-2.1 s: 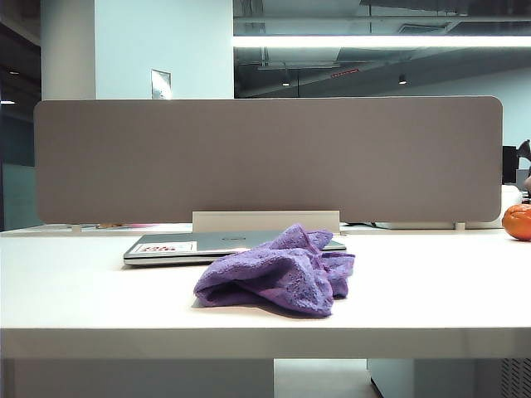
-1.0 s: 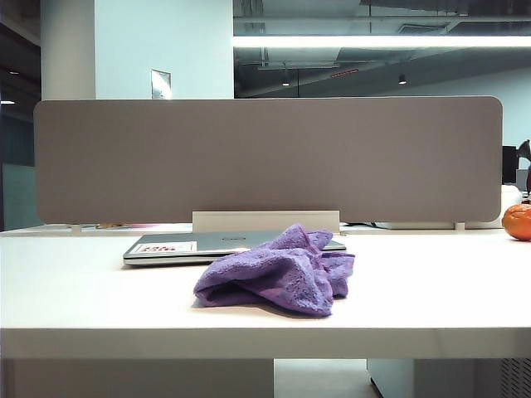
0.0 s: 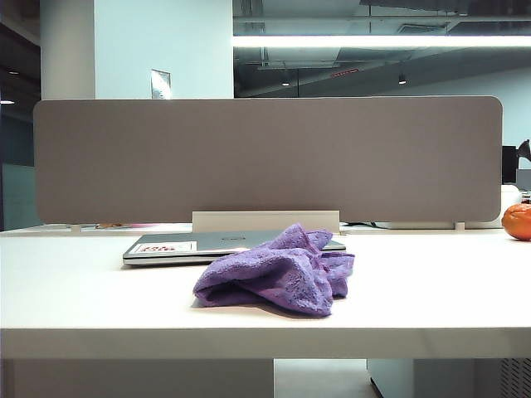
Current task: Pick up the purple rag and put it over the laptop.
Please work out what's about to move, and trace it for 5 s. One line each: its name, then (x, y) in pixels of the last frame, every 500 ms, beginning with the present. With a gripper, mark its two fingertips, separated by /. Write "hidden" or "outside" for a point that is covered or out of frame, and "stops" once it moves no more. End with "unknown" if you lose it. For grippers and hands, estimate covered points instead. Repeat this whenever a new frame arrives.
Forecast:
purple rag: (278, 273) (278, 273) (278, 273) (278, 273) (278, 274) (279, 276) (286, 273) (293, 237) (301, 192) (240, 152) (214, 185)
robot's left gripper: outside (59, 63)/(60, 63) (182, 151)/(192, 145) (214, 198)/(233, 193) (226, 233)/(271, 225) (229, 275)/(282, 274) (252, 290)/(257, 291) (263, 257)/(265, 257) (282, 137)/(284, 137) (220, 96)/(222, 96) (211, 140)/(213, 140)

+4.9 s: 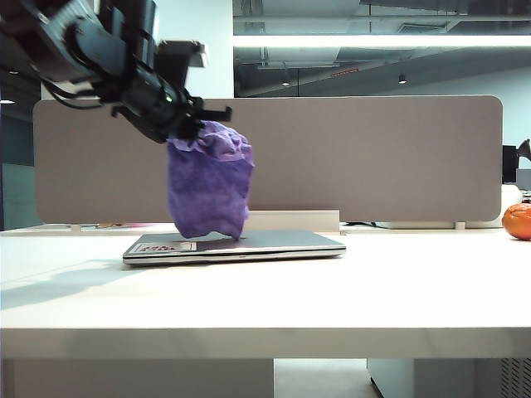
purple rag: (209, 180) (228, 200) (231, 219) (224, 220) (222, 224) stops
robot's left gripper: (200, 133)/(202, 133) (229, 157)/(230, 157) (214, 209)/(230, 213) (200, 218)/(220, 223) (189, 172)/(223, 178) (189, 137)/(189, 137) (135, 133)/(136, 133) (85, 88)/(86, 88) (15, 47)/(16, 47) outside outside

